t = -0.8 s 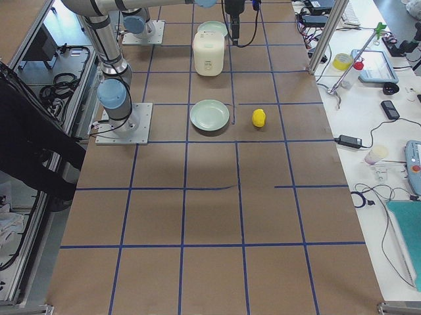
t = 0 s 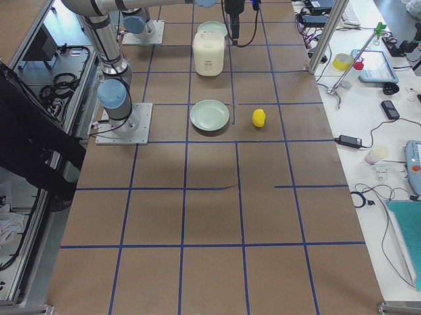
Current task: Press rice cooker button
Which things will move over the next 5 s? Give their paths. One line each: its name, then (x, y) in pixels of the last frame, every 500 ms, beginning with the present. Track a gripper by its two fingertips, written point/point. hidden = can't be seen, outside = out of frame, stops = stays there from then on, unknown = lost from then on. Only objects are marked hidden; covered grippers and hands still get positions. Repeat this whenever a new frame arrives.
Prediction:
cream rice cooker lid: (209, 41) (209, 41) (209, 41) (209, 41) (209, 41) (209, 40) (209, 40) (209, 37) (210, 27) (211, 23) (211, 19)
robot gripper: (236, 45)/(236, 44) (234, 45)/(234, 43) (224, 42)/(224, 41) (214, 40)/(214, 38) (211, 44)/(211, 43) (211, 45)/(211, 44) (211, 46)/(211, 44) (214, 45)/(214, 43) (224, 41)/(224, 40) (236, 43)/(236, 41) (244, 44)/(244, 43)

